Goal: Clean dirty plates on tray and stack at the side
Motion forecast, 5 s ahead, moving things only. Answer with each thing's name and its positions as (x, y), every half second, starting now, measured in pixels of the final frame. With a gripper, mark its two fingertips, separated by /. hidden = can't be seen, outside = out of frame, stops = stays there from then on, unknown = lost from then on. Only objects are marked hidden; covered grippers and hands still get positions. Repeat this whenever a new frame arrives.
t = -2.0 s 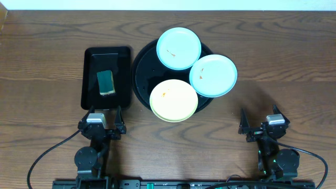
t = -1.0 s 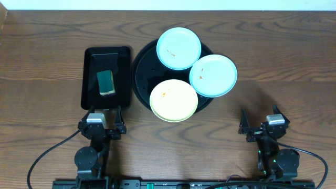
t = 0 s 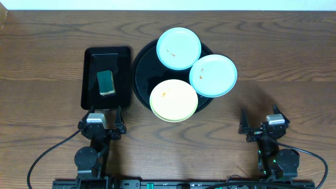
robot's left gripper: (95, 107)/(119, 107) (95, 107)/(119, 107) (99, 108)/(122, 109) (109, 99)/(132, 102) (113, 80)/(135, 80) (98, 79)/(123, 74) (97, 81)/(122, 75) (100, 81)/(124, 74) (97, 81)/(121, 74) (96, 81)/(120, 74) (93, 81)/(117, 74)
robot's right gripper: (242, 109)/(271, 105) (242, 109)/(271, 105) (242, 109)/(271, 105) (242, 109)/(271, 105) (241, 110)/(269, 106) (244, 92)/(274, 87) (231, 71)/(256, 69) (235, 71)/(245, 70) (230, 72)/(237, 72) (231, 73)/(236, 73) (234, 74)/(234, 74)

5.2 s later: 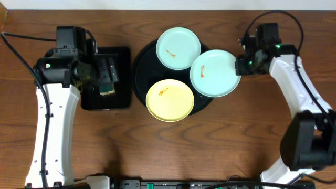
green and yellow sponge: (106, 82) (106, 82) (106, 82) (106, 82) (106, 83) (107, 83) (105, 72) (107, 69) (110, 72) (113, 70) (128, 61)
light blue plate: (215, 73) (214, 71) (211, 76) (212, 78) stops
robot's left gripper: (90, 79)/(114, 72) (96, 81)/(118, 76) (97, 86)/(117, 80) (100, 90)/(118, 85) (99, 88)/(116, 84) (106, 87)/(109, 86) (100, 74)/(102, 73) (110, 75)/(111, 75) (109, 78)/(111, 78) (108, 78)/(110, 77) (117, 68)/(119, 67)
robot's right gripper: (238, 67)/(238, 67) (237, 66)/(237, 66) (233, 70)/(233, 70) stops

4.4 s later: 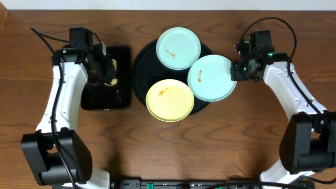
green and yellow sponge: (110, 72) (125, 63) (150, 56) (179, 59) (192, 69) (206, 78) stops
robot's left gripper: (109, 78)/(111, 77) (111, 72)/(112, 71) (148, 57)/(150, 57) (182, 65)/(184, 66) (194, 71)/(196, 71) (200, 83)/(201, 83) (200, 85)/(201, 85) stops

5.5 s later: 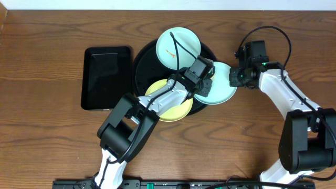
green and yellow sponge: (207, 79) (207, 77) (207, 75) (207, 72) (207, 67) (198, 38) (181, 42) (185, 69) (199, 81) (202, 84) (201, 89)
robot's left gripper: (203, 83)/(204, 83) (203, 81)/(204, 81) (203, 77)/(204, 77) (204, 74)/(205, 74) (203, 66)/(205, 67) (207, 37)/(208, 38) (166, 48)/(168, 48) (184, 74)/(185, 74) (203, 83)/(204, 83) (201, 90)/(202, 89) (201, 94)/(203, 94)

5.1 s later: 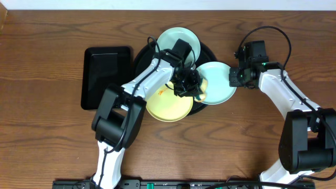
green and yellow sponge: (201, 90) (202, 90) (202, 86) (202, 82) (202, 78) (205, 74) (204, 65) (199, 47) (195, 35) hidden hidden
light blue plate: (213, 83) (214, 82) (213, 83) (213, 83) (213, 83) (213, 82) (213, 82) (213, 82) (211, 73) (206, 53) (211, 44)
robot's left gripper: (201, 95)/(202, 95) (203, 94)/(204, 93) (203, 88)/(204, 88) (201, 87)/(202, 86) (202, 83)/(203, 82) (203, 78)/(205, 78) (201, 71)/(202, 71) (200, 37)/(201, 38) (172, 56)/(173, 56) (140, 74)/(142, 74) (133, 75)/(135, 75)
robot's right gripper: (235, 78)/(235, 78) (235, 78)/(235, 78) (235, 78)/(235, 78) (235, 78)/(235, 78) (235, 78)/(235, 78) (235, 78)/(235, 78) (235, 78)/(235, 78) (235, 78)/(235, 78) (237, 68)/(237, 68) (230, 44)/(230, 44) (234, 42)/(234, 42)

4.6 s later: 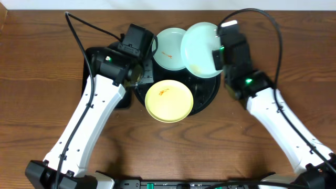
green and yellow sponge: hidden hidden hidden hidden hidden hidden hidden (187, 66) (185, 61) (179, 57) (175, 55)
light blue plate: (203, 50) (213, 42) (208, 40) (209, 38) (206, 43) (208, 41) (212, 36) (214, 32) (207, 35) (209, 30) (212, 28)
robot's left gripper: (136, 74)/(138, 74) (133, 75)/(135, 75) (133, 74)/(135, 74) (133, 74)/(135, 74) (134, 73)/(136, 73) (156, 73)/(158, 73) (176, 77)/(177, 78) (183, 70)/(184, 71) (180, 65)/(181, 66) (172, 59)/(174, 60) (169, 61)/(170, 61)
robot's right gripper: (227, 42)/(227, 42) (234, 41)/(234, 41) (226, 43)/(226, 43) (227, 41)/(227, 41) (224, 41)/(224, 41) (251, 36)/(251, 36) (237, 41)/(237, 41) (233, 47)/(233, 47) (225, 48)/(225, 48) (224, 45)/(224, 45) (230, 41)/(230, 41)

